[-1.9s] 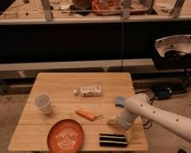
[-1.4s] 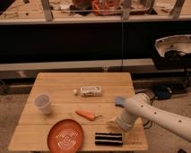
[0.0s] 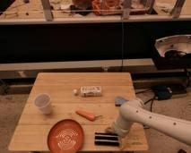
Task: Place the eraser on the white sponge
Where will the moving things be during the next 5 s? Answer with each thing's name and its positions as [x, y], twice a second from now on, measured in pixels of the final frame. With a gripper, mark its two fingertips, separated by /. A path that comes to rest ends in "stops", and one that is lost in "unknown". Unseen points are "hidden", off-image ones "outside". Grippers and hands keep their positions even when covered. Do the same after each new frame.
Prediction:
black and white striped eraser: [107, 139] [115, 139] [122, 139] [127, 137] [126, 132] [128, 125] [128, 119] [128, 113] [129, 112] [128, 107] [126, 105]
robot's right gripper: [118, 148]/[105, 133] [115, 142]/[111, 137] [124, 140]/[123, 138] [135, 140]/[133, 137] [135, 136]/[130, 130] [140, 134]/[130, 120] [136, 122]/[132, 117] [136, 116]/[132, 111] [137, 114]/[134, 109] [135, 108]/[134, 107] [132, 104]/[131, 103]

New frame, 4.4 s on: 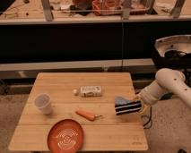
black and white striped eraser: [128, 108] [126, 105] [124, 103] [124, 103] [122, 103] [122, 103] [121, 104] stops
robot's right gripper: [135, 109]/[133, 107] [132, 104]/[131, 103] [131, 103]/[130, 102] [130, 103]/[128, 101] [129, 104]/[127, 101] [129, 105]/[126, 101] [128, 104]/[126, 102] [128, 104]/[125, 102] stops

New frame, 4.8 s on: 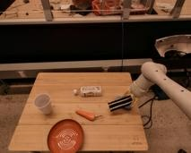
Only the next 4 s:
robot's right gripper: [127, 104]/[124, 101] [127, 105]/[123, 100] [128, 106]/[122, 100] [127, 105]/[123, 100] [128, 106]/[121, 99] [129, 107]/[121, 98] [128, 107]/[121, 99] [130, 108]/[121, 98] [131, 108]/[121, 98]

